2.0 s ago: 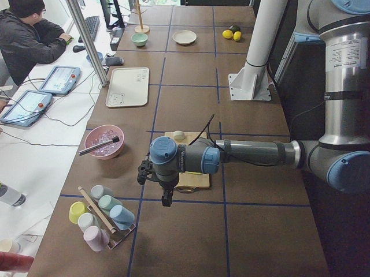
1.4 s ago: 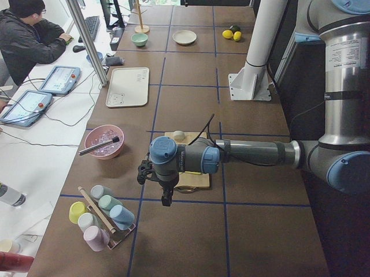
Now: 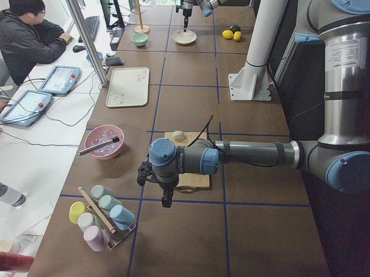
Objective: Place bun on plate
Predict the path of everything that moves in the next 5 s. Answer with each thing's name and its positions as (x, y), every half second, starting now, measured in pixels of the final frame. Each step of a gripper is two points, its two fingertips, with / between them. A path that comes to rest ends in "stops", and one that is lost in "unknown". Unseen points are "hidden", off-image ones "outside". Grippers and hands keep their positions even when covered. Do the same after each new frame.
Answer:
cream round plate: (184, 37) (184, 37) (179, 39) (175, 44) (171, 62) (179, 75) (183, 85) stops
robot's left gripper: (169, 204)/(173, 183) (169, 203)/(173, 183) (169, 203)/(173, 182) (169, 202)/(173, 182) (169, 203)/(173, 182) (169, 203)/(173, 182) (169, 203)/(173, 182) (169, 202)/(173, 182) (165, 198)/(170, 178) (153, 189)/(160, 170) (148, 182)/(156, 164)
robot's right gripper: (185, 34)/(184, 30) (185, 34)/(185, 33) (183, 35)/(183, 35) (172, 38)/(172, 38) (171, 58)/(171, 58) (179, 74)/(179, 74) (183, 78)/(183, 78) (177, 71)/(177, 67) (167, 45)/(166, 39) (170, 20)/(167, 15) (183, 7)/(182, 2)

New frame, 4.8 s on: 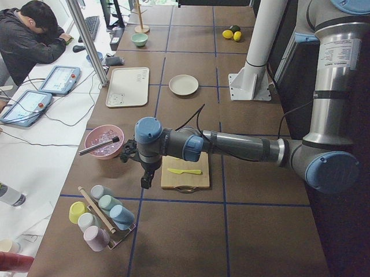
white bun: hidden hidden (179, 136) (179, 136) (178, 131) (176, 124) (174, 117) (179, 102) (184, 87) stops
robot's left gripper: (149, 186)/(157, 167) (153, 165)/(160, 148) (170, 141)/(173, 128) (176, 141)/(177, 128) (180, 142)/(181, 131) (181, 139)/(182, 134) (177, 120)/(177, 117) (183, 90)/(182, 88) (186, 87)/(185, 84) (187, 89)/(186, 83) (184, 88)/(184, 79)
robot's right gripper: (178, 11)/(176, 5) (186, 5)/(185, 0) stops

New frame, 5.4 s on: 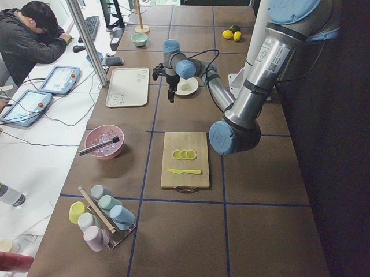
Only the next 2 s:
robot's left gripper: (173, 102)/(176, 91) (150, 147)/(158, 134) (155, 197)/(161, 177) (165, 212)/(169, 190) (164, 213)/(169, 191)

